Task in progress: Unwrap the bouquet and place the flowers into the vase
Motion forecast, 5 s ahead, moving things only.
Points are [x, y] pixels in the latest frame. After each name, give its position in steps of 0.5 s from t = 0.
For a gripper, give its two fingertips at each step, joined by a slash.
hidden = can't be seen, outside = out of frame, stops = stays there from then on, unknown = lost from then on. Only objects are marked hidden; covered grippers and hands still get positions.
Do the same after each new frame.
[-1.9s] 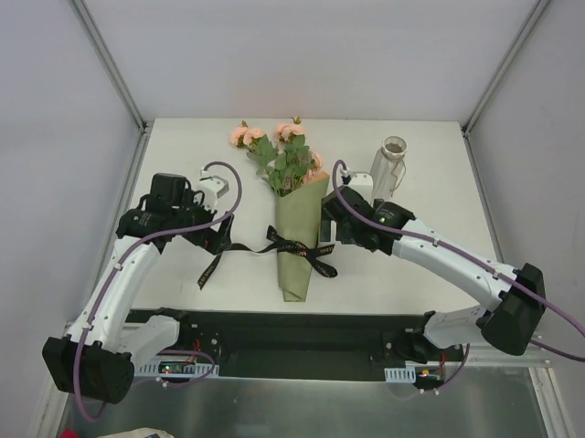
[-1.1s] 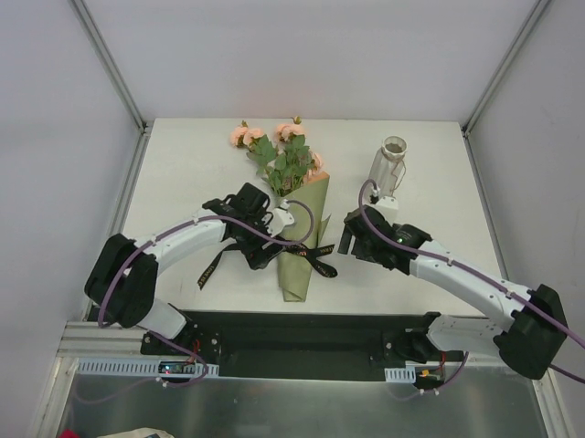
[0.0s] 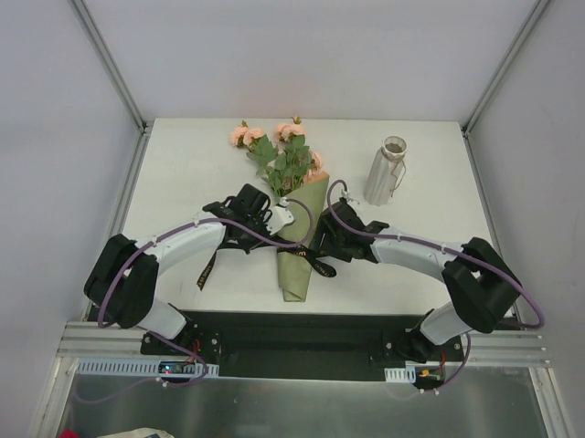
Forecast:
black printed ribbon: [272, 254] [272, 254] [270, 255] [268, 251] [278, 246] [288, 252] [297, 254] stops
robot's left gripper: [255, 243]/[256, 245] [253, 243]/[254, 245] [253, 244]/[253, 245] [249, 240]/[249, 241] [178, 204]/[180, 205] [145, 206]/[179, 213] [157, 212]/[190, 221] [158, 218]/[191, 227] stops
robot's right gripper: [311, 246]/[331, 253] [304, 246]/[321, 252] [307, 248]/[309, 249] [318, 242]/[318, 242] [404, 221]/[404, 221] [390, 222]/[426, 231] [293, 282]/[314, 253] [280, 296]/[292, 266] [283, 287]/[295, 259] [280, 274]/[293, 251] [281, 262]/[304, 241]

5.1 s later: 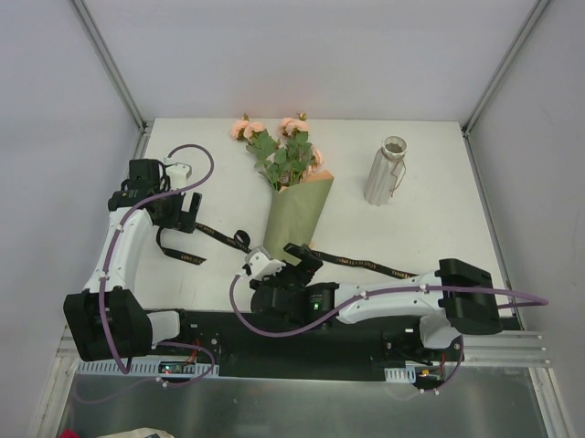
green and orange wrapping paper: [296, 230] [296, 230] [295, 230] [294, 227] [315, 242] [319, 247] [320, 248] [320, 248] [319, 248] [311, 247] [302, 246]
robot's left gripper: [161, 218]/[194, 226] [161, 217]/[193, 226] [161, 216]/[193, 226] [161, 216]/[194, 226] [173, 205]/[204, 219] [196, 201]/[224, 220] [193, 205]/[221, 224] [188, 204]/[218, 223] [181, 191]/[214, 208] [154, 166]/[195, 180] [139, 167]/[182, 182]
robot's right gripper: [281, 267]/[304, 244] [261, 272]/[277, 246] [263, 254]/[275, 231] [273, 223]/[299, 207] [294, 234]/[332, 231] [370, 240]/[400, 252] [334, 245]/[355, 253] [330, 251]/[345, 258] [304, 224]/[306, 224] [209, 232]/[221, 227] [215, 209]/[241, 202]

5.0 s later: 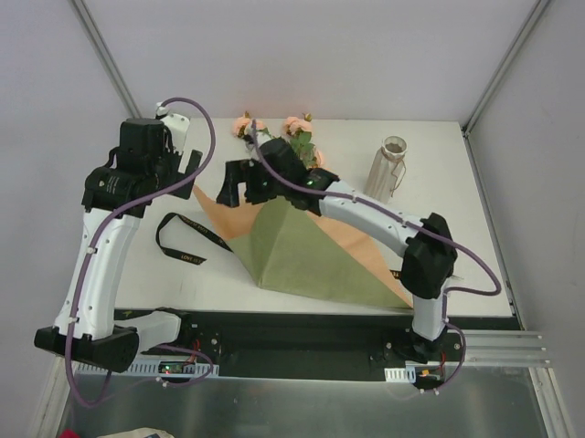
green and orange wrapping paper: [302, 246] [297, 245] [297, 245] [297, 244] [295, 245] [291, 248] [287, 252] [280, 268] [280, 282] stops
robot's left gripper: [141, 167]/[183, 181] [211, 155]/[240, 173] [253, 192]/[271, 205] [264, 205]/[266, 207] [264, 216]/[264, 217] [249, 272]/[248, 276] [244, 244]/[243, 249] [230, 190]/[238, 202] [214, 220]/[223, 226] [210, 227]/[220, 233] [210, 231]/[220, 237]
robot's right gripper: [219, 200]/[245, 194] [284, 165]/[312, 165] [312, 190]/[340, 191] [320, 187]/[344, 190] [323, 186]/[345, 188] [310, 198]/[324, 198] [289, 285]/[290, 284] [290, 308]/[297, 299] [287, 200]/[298, 196] [284, 210]/[291, 209] [278, 207]/[288, 206]

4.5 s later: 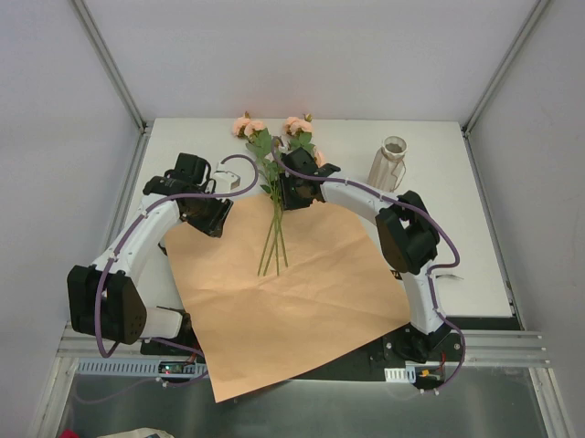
peach rose stem with bud: [290, 180] [291, 178] [292, 177] [305, 160] [369, 71] [433, 36] [439, 46] [423, 64] [405, 80] stops
robot's left gripper: [210, 227]/[221, 234] [210, 230]/[220, 237] [207, 228]/[218, 235] [207, 229]/[217, 236] [205, 228]/[216, 236] [205, 225]/[216, 233] [205, 226]/[216, 234] [205, 226]/[216, 234] [198, 223]/[219, 236] [186, 218]/[215, 234] [184, 218]/[213, 234]
robot's right gripper: [283, 209]/[291, 208] [279, 207]/[288, 206] [286, 209]/[290, 209] [296, 193]/[297, 193] [337, 108]/[338, 108] [430, 45]/[432, 45] [425, 77]/[426, 77] [399, 103]/[422, 104] [324, 144]/[348, 135] [270, 200]/[280, 193] [261, 209]/[269, 203]

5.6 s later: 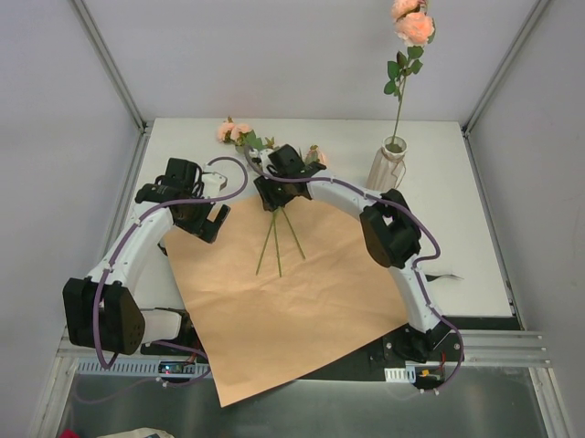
peach rose stem with two blooms: [262, 178] [262, 178] [262, 178] [263, 177] [264, 177] [265, 171] [269, 134] [274, 98] [295, 62] [427, 37] [428, 53]
robot's left gripper: [185, 221]/[214, 238] [185, 224]/[213, 240] [184, 224]/[212, 241] [184, 224]/[212, 241] [184, 226]/[212, 242] [184, 227]/[212, 244] [183, 227]/[211, 244] [174, 224]/[204, 238] [172, 222]/[202, 234] [175, 220]/[205, 232] [177, 214]/[207, 226]
robot's right gripper: [266, 208]/[276, 201] [267, 194]/[275, 190] [270, 195]/[277, 192] [272, 203]/[278, 200] [270, 196]/[277, 192] [273, 197]/[280, 192] [278, 200]/[279, 200] [272, 169]/[272, 169] [308, 101]/[309, 101] [428, 46]/[428, 46] [422, 61]/[423, 61]

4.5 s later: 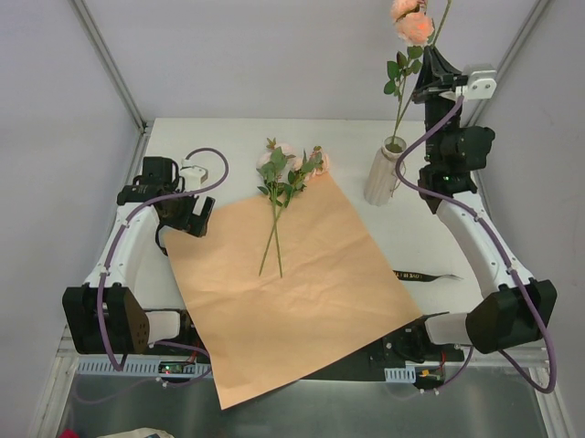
peach rose stem with two blooms: [437, 35] [427, 54] [414, 73] [401, 83] [378, 90] [372, 91] stops
robot's right gripper: [429, 45]/[430, 45] [421, 64]/[422, 64] [416, 75]/[416, 75] [404, 106]/[428, 106] [333, 143]/[368, 128] [261, 192]/[290, 182] [278, 204]/[307, 202] [286, 204]/[309, 208] [279, 197]/[298, 201] [285, 202]/[296, 204] [291, 203]/[292, 204]

